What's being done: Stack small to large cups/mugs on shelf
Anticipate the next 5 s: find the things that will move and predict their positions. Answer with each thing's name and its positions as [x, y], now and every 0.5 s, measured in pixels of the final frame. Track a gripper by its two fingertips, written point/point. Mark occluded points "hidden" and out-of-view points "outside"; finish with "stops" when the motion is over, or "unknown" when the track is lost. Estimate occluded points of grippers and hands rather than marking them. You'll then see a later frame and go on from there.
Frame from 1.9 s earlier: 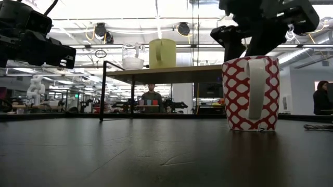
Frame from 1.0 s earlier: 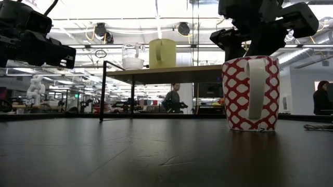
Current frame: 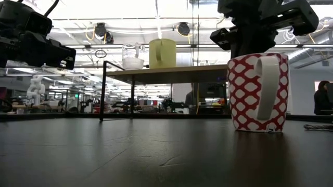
red and white patterned mug: [259, 92] [250, 86] [241, 79] [237, 68] [236, 54] [232, 42] [224, 50] [219, 36] [214, 38] [210, 27] [212, 26]
right gripper: [235, 68]/[240, 68] [231, 61]/[236, 61] [226, 54]/[231, 54] [225, 45]/[229, 45] [225, 35]/[229, 34] [222, 25]/[227, 25] [213, 34]/[217, 33] [209, 21]/[214, 20] [207, 25]/[211, 24] [205, 13]/[209, 13] [208, 13]/[212, 13]

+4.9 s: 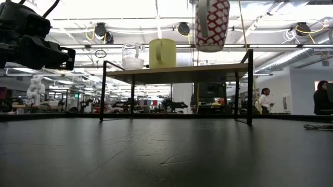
red and white patterned mug: [212, 25] [209, 33] [207, 40] [206, 47] stops
left gripper: [75, 51]/[72, 52] [75, 51]/[72, 52] [75, 52]/[72, 52] [75, 52]/[72, 52] [74, 51]/[68, 53] [73, 50]/[64, 53] stops
right gripper: [209, 11]/[212, 11] [206, 21]/[210, 21] [205, 29]/[208, 28] [203, 36]/[207, 35] [203, 37]/[207, 36] [203, 38]/[207, 37] stops

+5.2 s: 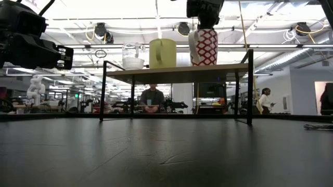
left gripper: [73, 50]/[61, 54] [73, 50]/[61, 54] [73, 50]/[61, 54] [73, 50]/[61, 54] [73, 50]/[61, 54] [73, 50]/[61, 54] [73, 50]/[61, 54] [73, 50]/[61, 54] [73, 48]/[62, 52] [78, 38]/[76, 38] [77, 37]/[75, 37]
right gripper: [201, 38]/[207, 37] [201, 37]/[207, 36] [203, 34]/[208, 32] [216, 18]/[220, 14] outside [262, 0]/[265, 0] [269, 9]/[273, 2] [272, 20]/[271, 12] [264, 34]/[261, 29] [255, 44]/[254, 43] [263, 34]/[262, 32]

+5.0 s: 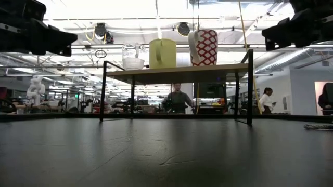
left gripper: [77, 37]/[75, 37] [76, 40]/[75, 40] [74, 38]/[73, 38] [76, 38]/[74, 38] [81, 39]/[79, 39] [84, 40]/[83, 41] [84, 44]/[82, 44] [82, 41]/[80, 42] [81, 39]/[79, 39] stops
right gripper: [263, 34]/[262, 32] [271, 35]/[273, 30] [272, 36]/[274, 32] [269, 39]/[270, 37] [261, 42]/[261, 40] [254, 44]/[253, 43] [253, 45]/[252, 43] [258, 41]/[256, 38] [260, 38]/[258, 34] stops

